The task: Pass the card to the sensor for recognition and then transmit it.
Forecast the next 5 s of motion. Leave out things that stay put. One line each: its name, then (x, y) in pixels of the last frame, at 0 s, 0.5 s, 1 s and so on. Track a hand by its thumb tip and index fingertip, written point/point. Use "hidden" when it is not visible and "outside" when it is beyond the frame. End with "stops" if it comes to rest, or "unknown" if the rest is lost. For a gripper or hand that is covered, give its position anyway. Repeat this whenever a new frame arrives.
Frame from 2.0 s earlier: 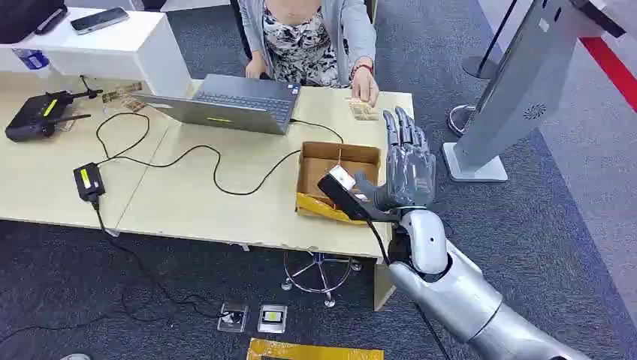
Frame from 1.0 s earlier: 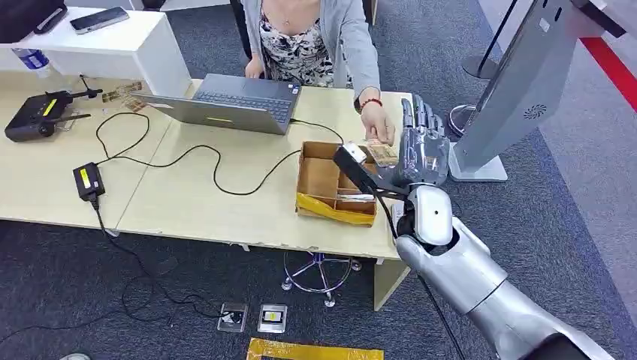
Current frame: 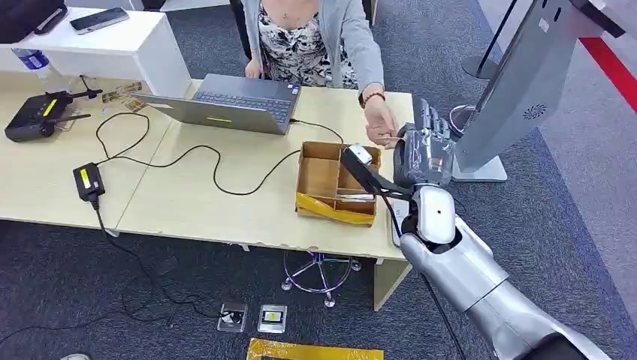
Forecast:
yellow printed card: (397, 138) (408, 159) (414, 180) (420, 197) (426, 210) (432, 223) (419, 188) (405, 152) (396, 131) stops
robot hand: (399, 142)/(402, 130) (413, 163)/(416, 152) (418, 184)/(421, 173) (424, 200)/(427, 190) (431, 213)/(435, 202) (438, 226)/(442, 215) (425, 191)/(429, 180) (413, 155)/(415, 144) (402, 136)/(406, 123) (395, 141)/(405, 121) (388, 145)/(403, 119)
human hand on the right: (392, 134)/(384, 142) (361, 91)/(367, 97) (354, 99)/(372, 111) (350, 103)/(373, 117) (348, 105)/(373, 119) (345, 106)/(372, 120) (348, 104)/(371, 119) (352, 101)/(369, 117) (357, 103)/(369, 119) (368, 113)/(372, 127) (378, 123)/(375, 134)

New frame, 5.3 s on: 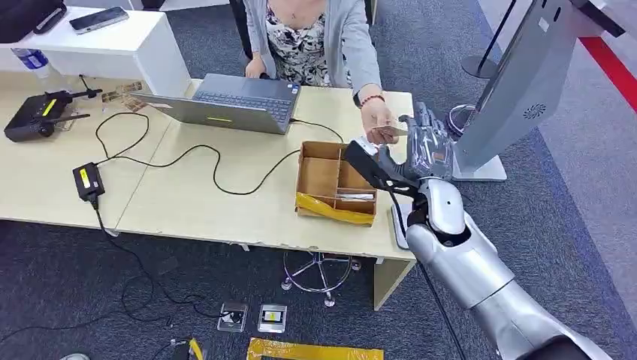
yellow printed card: (391, 130) (375, 121) (358, 111) stops
robot hand: (384, 148)/(402, 118) (382, 173)/(407, 122) (379, 197)/(412, 125) (340, 206)/(365, 139) (336, 209)/(356, 152) (341, 213)/(357, 158) (341, 215)/(356, 161) (341, 218)/(357, 167) (343, 222)/(358, 173) (345, 225)/(359, 179) (348, 223)/(359, 185)
human hand on the right: (384, 128)/(376, 138) (370, 114)/(376, 121) (355, 99)/(375, 103) (350, 102)/(374, 109) stops

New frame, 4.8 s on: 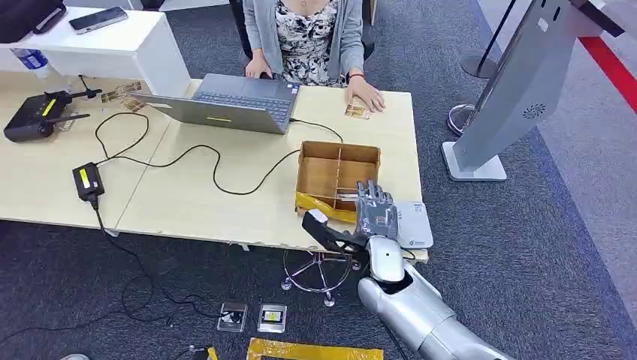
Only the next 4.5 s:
printed card: (354, 197) (354, 199) (353, 206) (353, 207) (354, 204) (354, 198) (361, 141) (367, 127) (372, 127) (376, 126)
cardboard box with dividers: (338, 182) (339, 185) (339, 192) stops
robot hand: (346, 228)/(359, 183) (351, 218)/(358, 190) (354, 212)/(358, 201) (355, 213)/(359, 201) (356, 209)/(361, 196) (358, 202)/(363, 188) (367, 146)/(371, 129) (369, 136)/(380, 109) (368, 140)/(388, 103) (367, 143)/(395, 98)
human hand on the right: (348, 103)/(373, 111) (348, 103)/(373, 111) (348, 103)/(373, 111) (348, 103)/(373, 111) (349, 103)/(374, 111) (350, 103)/(374, 110) (348, 88)/(373, 105) (358, 96)/(377, 111) (371, 111)/(383, 120) (382, 123)/(388, 127)

